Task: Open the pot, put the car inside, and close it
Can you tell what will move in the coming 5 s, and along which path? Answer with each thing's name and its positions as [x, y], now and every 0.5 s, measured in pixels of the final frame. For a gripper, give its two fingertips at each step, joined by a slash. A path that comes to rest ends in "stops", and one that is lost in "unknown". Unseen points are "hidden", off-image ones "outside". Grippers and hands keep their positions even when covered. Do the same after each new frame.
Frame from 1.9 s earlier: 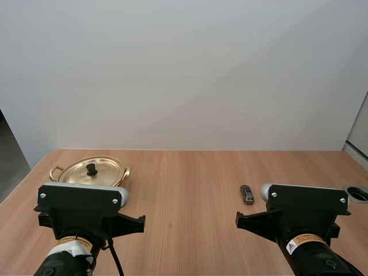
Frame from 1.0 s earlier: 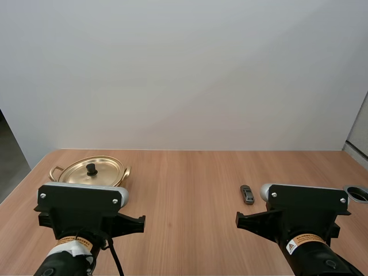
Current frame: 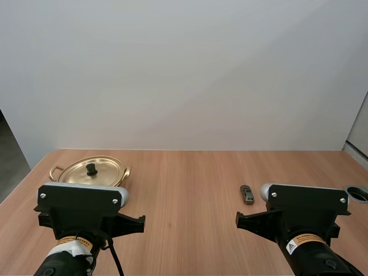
robot's left gripper: [109, 194]/[109, 194] [109, 194]/[109, 194] [108, 192]/[108, 192] [70, 145]/[70, 145] [57, 91]/[57, 91] [59, 99]/[59, 99] [68, 131]/[92, 139] [73, 143]/[96, 151] [77, 157]/[98, 164] [79, 164]/[100, 171] [84, 166]/[94, 170]
robot's right gripper: [271, 201]/[271, 201] [271, 201]/[271, 201] [268, 200]/[268, 200] [298, 166]/[298, 166] [326, 151]/[326, 151] [323, 164]/[323, 164] [319, 168]/[319, 168] [316, 169]/[316, 169] stops

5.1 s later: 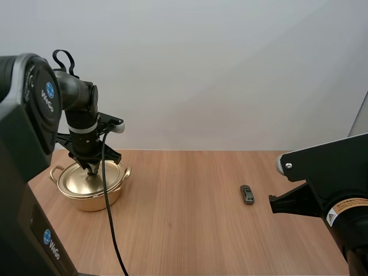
gold pot lid with black knob: [91, 176] [96, 134] [94, 76] [83, 31] [82, 28] [82, 29] [82, 30] [82, 32] [84, 29] [86, 26] [79, 12]
small dark toy car: [247, 194] [247, 194] [247, 194] [247, 194] [247, 194] [247, 194] [247, 194] [247, 194] [204, 165] [160, 136] [110, 150]
robot's left gripper: [84, 166]/[94, 169] [90, 128]/[101, 130] [78, 60]/[93, 63] [62, 16]/[81, 20] [62, 14]/[80, 18] [62, 15]/[81, 19] [63, 17]/[81, 21] [63, 18]/[82, 23] [63, 18]/[82, 23] [62, 16]/[81, 21] outside
robot's right gripper: [316, 170]/[316, 170] [309, 172]/[309, 172] [279, 156]/[279, 156] [263, 151]/[269, 149] [247, 182]/[265, 178] [239, 181]/[257, 178] [238, 189]/[256, 186] [239, 196]/[255, 193] [239, 176]/[249, 174] [172, 123]/[182, 120] [104, 154]/[113, 147]

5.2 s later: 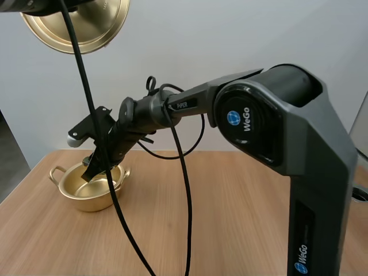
gold pot lid with black knob: [75, 4] [70, 6] [66, 14] [77, 88] [84, 137] [88, 169] [93, 177] stops
small dark toy car: [92, 164] [94, 182] [101, 189] [101, 190] [101, 190] [101, 190] hidden hidden hidden hidden hidden
robot's left gripper: outside outside outside [64, 86]/[79, 88] [85, 150]/[96, 151] [80, 153]/[92, 155] [84, 166]/[94, 167] [75, 162]/[103, 164] [78, 106]/[111, 109] [109, 83]/[148, 87] [99, 116]/[139, 115]
robot's right gripper: [95, 165]/[104, 157] [94, 189]/[102, 179] [97, 160]/[103, 154] [169, 128]/[169, 128] [221, 81]/[221, 81] [226, 73]/[226, 73] [228, 75]/[228, 75] [228, 75]/[228, 75] [238, 61]/[238, 61] [243, 43]/[243, 43] [261, 31]/[261, 31]

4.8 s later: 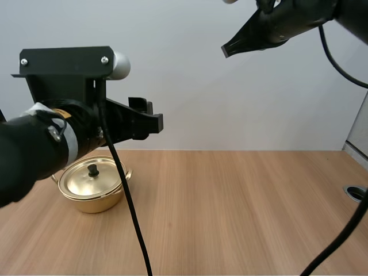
robot's left gripper: [108, 107]/[148, 108] [73, 135]/[117, 132] [78, 164]/[117, 162] [78, 187]/[115, 183] [90, 196]/[126, 193] [91, 197]/[127, 194] [109, 195]/[109, 195] stops
robot's right gripper: [254, 34]/[254, 34] [261, 28]/[261, 28] [263, 112]/[263, 112] [268, 120]/[268, 120] [264, 117]/[264, 117] [264, 104]/[264, 104] [260, 137]/[260, 137] [255, 157]/[255, 157] [259, 175]/[259, 175] [259, 200]/[259, 200] [265, 201]/[265, 201]

